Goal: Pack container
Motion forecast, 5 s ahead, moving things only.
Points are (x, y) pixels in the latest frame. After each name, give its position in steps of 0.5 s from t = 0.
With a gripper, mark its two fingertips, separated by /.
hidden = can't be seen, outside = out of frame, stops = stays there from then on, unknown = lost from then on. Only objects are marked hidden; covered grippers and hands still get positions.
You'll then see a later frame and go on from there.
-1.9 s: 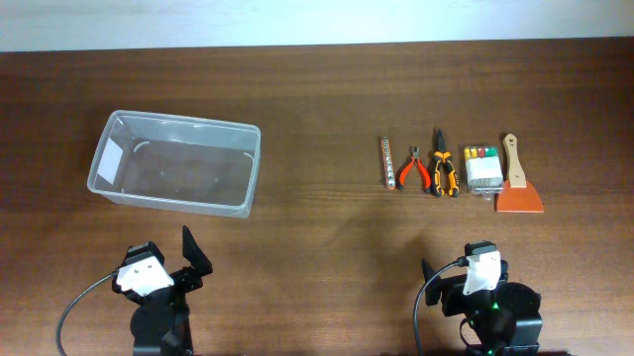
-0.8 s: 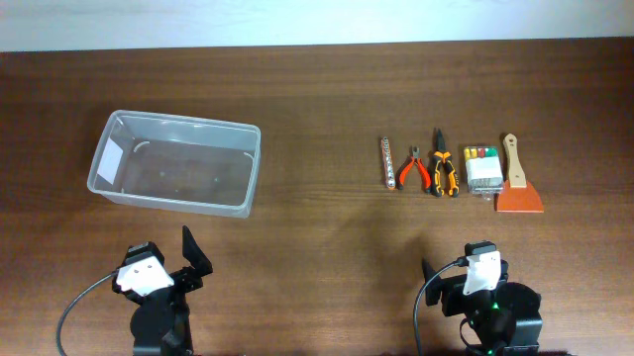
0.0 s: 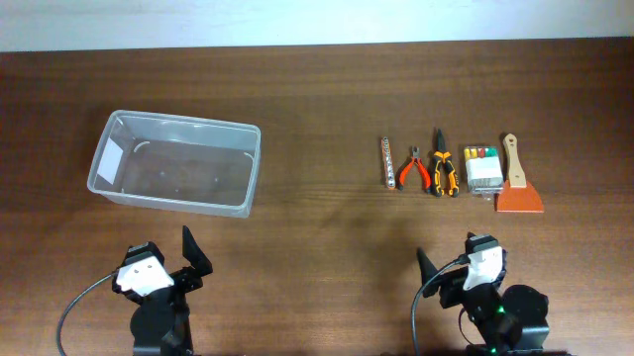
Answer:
clear plastic container: (176, 163) (176, 163) (176, 163) (176, 163) (176, 163) (186, 167) (202, 174) (250, 178) (282, 181) (276, 178) (274, 175)
robot's right gripper: (422, 251)/(468, 236) (418, 244)/(464, 225) (421, 141)/(472, 133) (323, 124)/(366, 120) (249, 161)/(286, 160) (245, 180)/(275, 181) (275, 199)/(296, 198) (331, 188)/(351, 189) (358, 191)/(380, 194) (352, 199)/(362, 200) (350, 202)/(357, 203)

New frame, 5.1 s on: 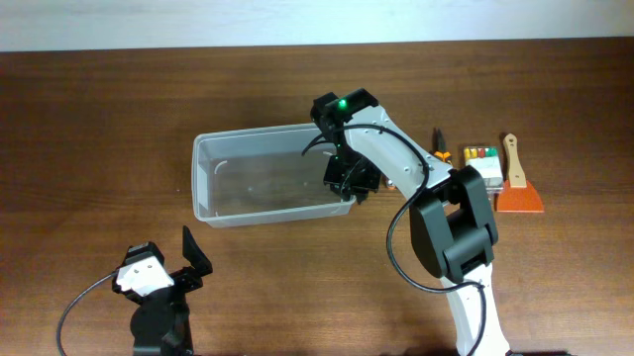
clear plastic container: (273, 175) (285, 168) stops
orange scraper with wooden handle: (517, 178) (517, 178) (517, 178) (517, 178) (517, 178) (517, 178) (517, 178) (513, 178) (510, 168) (448, 116) (317, 137)
robot's right gripper: (351, 202)/(358, 203) (361, 199)/(369, 201) (344, 149)/(387, 153) (499, 88)/(548, 100) (516, 148)/(553, 158) (503, 164)/(537, 171) (501, 172)/(526, 178) (501, 173)/(518, 178) (514, 162)/(525, 164) (440, 102)/(452, 101) (291, 138)/(295, 127)

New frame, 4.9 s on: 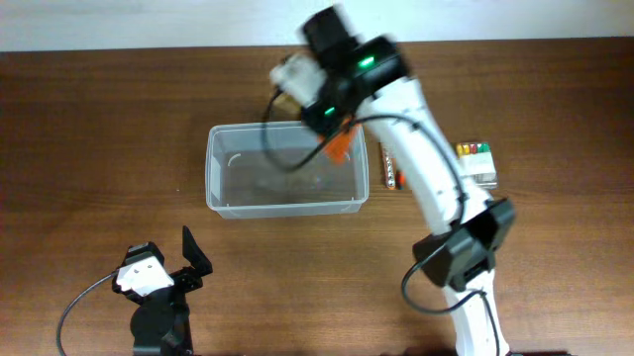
orange scraper with wooden handle: (319, 128) (307, 175) (315, 173) stops
clear pack of colourful screwdrivers: (477, 166) (477, 166) (477, 166) (477, 166) (477, 166) (477, 166) (477, 166) (477, 166) (482, 130) (376, 114) (272, 144)
robot's right gripper: (311, 123)/(318, 113) (302, 178)/(303, 167) (318, 175)/(321, 146) (355, 109)/(388, 67) (474, 113)/(510, 114) (461, 150)/(495, 153) (456, 168)/(486, 171) (463, 168)/(481, 170) (469, 146)/(489, 148) (372, 108)/(391, 101) (257, 156)/(262, 132)

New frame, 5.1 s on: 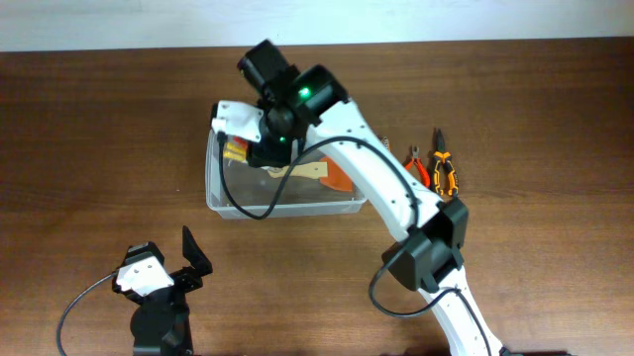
clear pack of colourful screwdrivers: (253, 152) (254, 166) (263, 163) (259, 181) stops
orange and black long-nose pliers: (443, 166) (443, 166) (443, 166) (443, 166) (443, 166) (443, 166) (443, 166) (444, 166) (422, 154) (384, 134) (346, 114)
robot's right gripper: (253, 162)/(255, 138) (252, 177)/(253, 155) (258, 174)/(268, 134) (296, 118)/(317, 67) (446, 66)/(498, 61) (452, 152)/(485, 159) (449, 175)/(475, 180) (444, 172)/(464, 175) (450, 174)/(451, 174) (473, 134)/(475, 134) (358, 112)/(360, 111)

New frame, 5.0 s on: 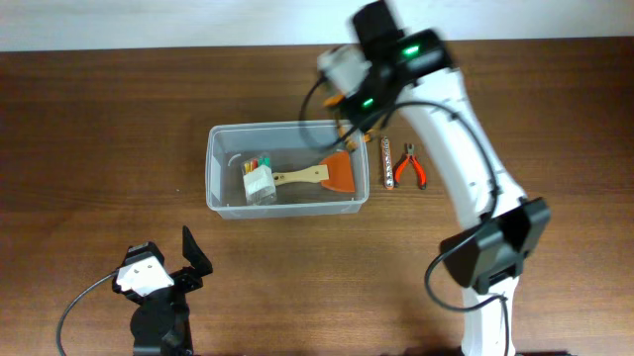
orange and black long-nose pliers: (346, 114) (313, 165) (321, 190) stops
small red cutters: (410, 167) (410, 167) hidden (410, 167) (410, 167) (411, 167) (394, 140) (377, 114) (361, 87) (278, 163) (258, 194)
robot's right gripper: (358, 112)/(360, 111) (321, 159)/(321, 157) (332, 198)/(327, 158) (365, 97)/(408, 66) (433, 150)/(469, 153) (413, 175)/(435, 174) (416, 176)/(424, 176) (427, 173)/(428, 173) (371, 94)/(372, 93) (282, 153)/(283, 151) (260, 190)/(258, 181)

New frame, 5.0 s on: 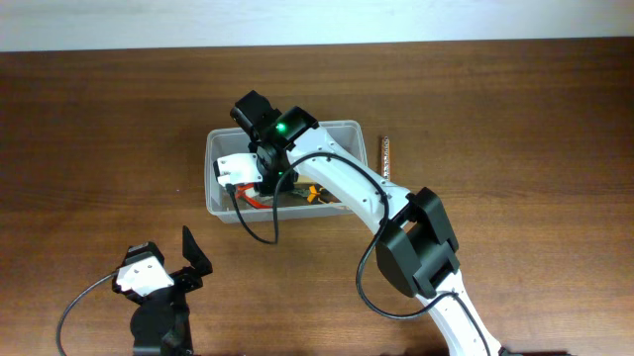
small red cutters: (258, 194) (248, 203) (248, 203) (248, 203) (248, 203) (248, 203) (248, 203) (248, 203) (249, 199) (252, 194) (252, 194)
orange rail of metal sockets: (385, 162) hidden (385, 162) (385, 162) (394, 148) (408, 125) (394, 117) (296, 157) (296, 155) (293, 147) (293, 147)
robot's right gripper: (260, 190)/(258, 181) (287, 123)/(298, 95) (410, 109)/(436, 111) (383, 160)/(406, 162) (372, 164)/(391, 164) (387, 164)/(389, 164) (401, 95)/(403, 95) (296, 163)/(296, 160) (300, 161)/(297, 119) (294, 133)/(318, 89) (339, 112)/(393, 56)

